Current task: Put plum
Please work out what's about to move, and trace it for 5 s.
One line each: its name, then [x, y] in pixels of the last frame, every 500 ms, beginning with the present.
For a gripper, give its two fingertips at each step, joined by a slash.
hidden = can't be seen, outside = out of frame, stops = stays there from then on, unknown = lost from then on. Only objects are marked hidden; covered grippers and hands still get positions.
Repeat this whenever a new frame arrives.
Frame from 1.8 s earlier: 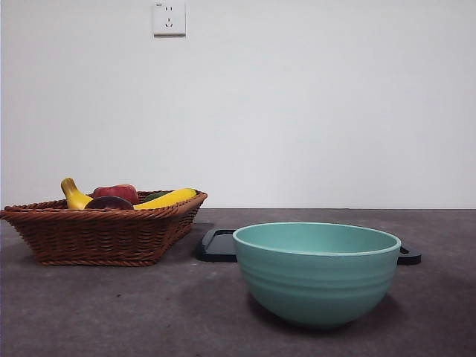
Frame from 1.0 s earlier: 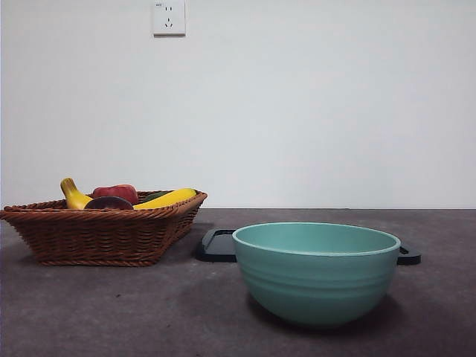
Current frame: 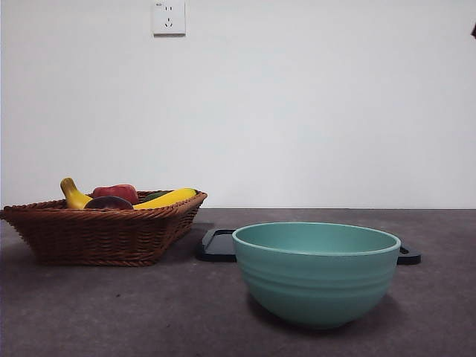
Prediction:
dark red plum: [109, 219] [109, 219] [109, 219] [109, 219] [109, 219] [109, 219] [107, 213] [139, 162] [238, 134] [302, 223] [306, 258]
left gripper: outside [7, 27]/[13, 23] [26, 26]/[32, 22] [48, 100]/[93, 83] [71, 182]/[124, 174] [83, 215]/[133, 212] [84, 212]/[133, 213] [116, 166]/[165, 161] [208, 140]/[265, 131] [271, 222]/[331, 224] [281, 245]/[343, 253]
right gripper: [472, 33]/[475, 38] [442, 15]/[449, 20] [435, 10]/[443, 14] stops

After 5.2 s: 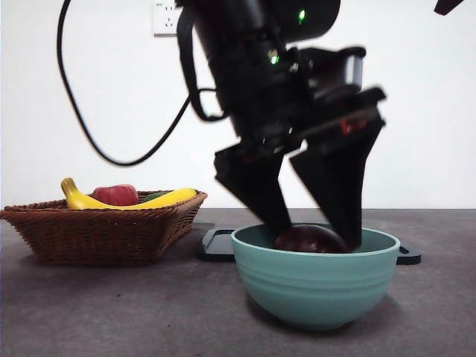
dark red plum: [312, 259] [312, 259] [312, 259] [312, 259] [312, 259] [312, 259] [304, 243] [284, 183] [294, 187] [293, 215] [292, 216]
teal bowl: [316, 274] [316, 274] [316, 274] [316, 274] [316, 274] [316, 274] [310, 258] [288, 192] [294, 193] [294, 223] [292, 224]
left gripper: [288, 237]/[355, 248] [214, 55]/[263, 27] [101, 48]/[132, 1] [76, 77]/[109, 3] stops
right gripper: [435, 10]/[443, 15] [437, 11]/[445, 16] [437, 12]/[445, 16] [438, 12]/[446, 16] [380, 123]/[428, 163] [353, 228]/[388, 237] [351, 242]/[367, 242] [328, 178]/[340, 179] [329, 184]/[335, 186] [328, 194]/[338, 198] [344, 98]/[364, 105]

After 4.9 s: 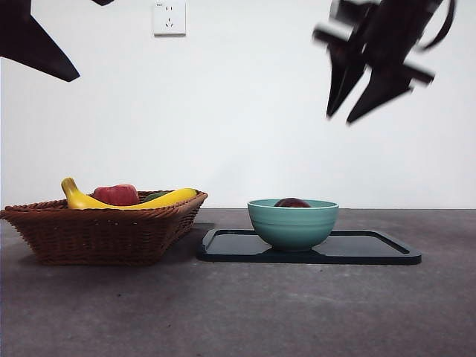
dark red plum: [292, 216] [292, 216] [292, 216] [292, 216] [292, 216] [292, 216] [292, 216] [292, 216] [292, 216] [292, 216] [293, 207]
left gripper: [76, 78]/[109, 3] [76, 78]/[109, 3] [76, 78]/[109, 3] [88, 75]/[122, 3] [172, 64]/[211, 13] [239, 126]/[284, 96] [272, 179]/[320, 164] [271, 202]/[320, 192] [270, 210]/[318, 202] [271, 213]/[314, 208] [273, 204]/[312, 201]
right gripper: [329, 117]/[349, 123] [402, 26]/[424, 40] [435, 47]/[455, 69] [435, 47]/[455, 69] [437, 48]/[457, 69] [447, 53]/[467, 74] [460, 46]/[474, 68] [467, 39]/[475, 61] stops

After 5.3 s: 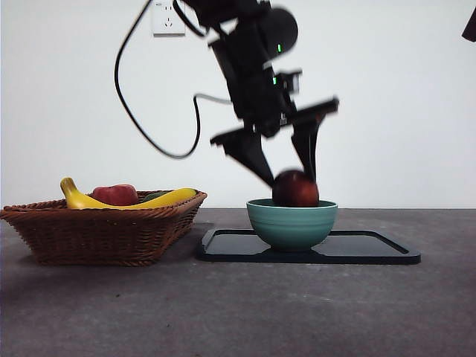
dark red plum: [295, 191] [230, 71] [144, 53] [116, 158] [118, 206] [119, 216] stops
left gripper: [274, 187]/[313, 182] [211, 69]/[248, 61] [122, 45]/[164, 45] [92, 151]/[137, 150] [98, 201]/[140, 202] [99, 211]/[142, 213] [98, 156]/[149, 149] [77, 78]/[121, 41] [55, 55]/[93, 0] [56, 55]/[92, 0] [59, 54]/[95, 0]
right gripper: [467, 39]/[475, 61] [467, 39]/[475, 61] [466, 39]/[475, 61] [464, 37]/[475, 60] [460, 35]/[475, 57] [460, 35]/[475, 57] [458, 35]/[475, 57] [456, 33]/[475, 56] [454, 32]/[475, 55] [411, 47]/[440, 70] [348, 115]/[381, 131]

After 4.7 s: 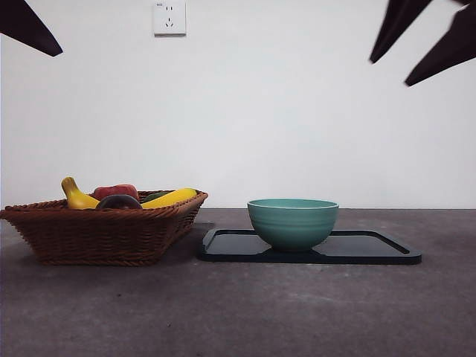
teal bowl: [292, 224] [292, 224] [292, 224] [299, 185] [326, 60] [332, 131] [313, 250] [317, 267] [315, 272] [311, 274] [310, 274]
right gripper: [372, 62]/[408, 84] [328, 161]/[358, 172] [326, 202]/[337, 208] [335, 169]/[343, 172] [370, 43]/[382, 49] [381, 106]/[401, 112] [356, 230]/[372, 231] [360, 247]/[376, 246] [362, 200]/[384, 207] [361, 69]/[389, 92] [411, 30]/[439, 63]

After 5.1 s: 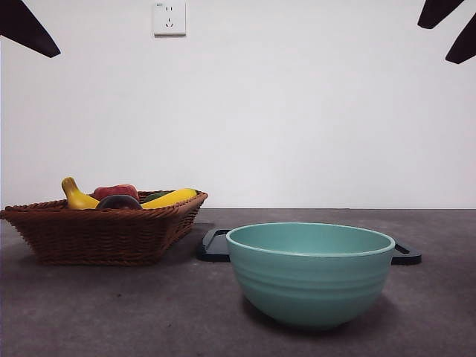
left gripper: [57, 54]/[93, 0] [57, 54]/[93, 0] [69, 31]/[78, 21] [70, 30]/[77, 22] [70, 8]/[77, 2] outside outside outside outside outside outside
right gripper: [424, 27]/[451, 62] [424, 27]/[451, 61] [432, 40]/[442, 49] stops

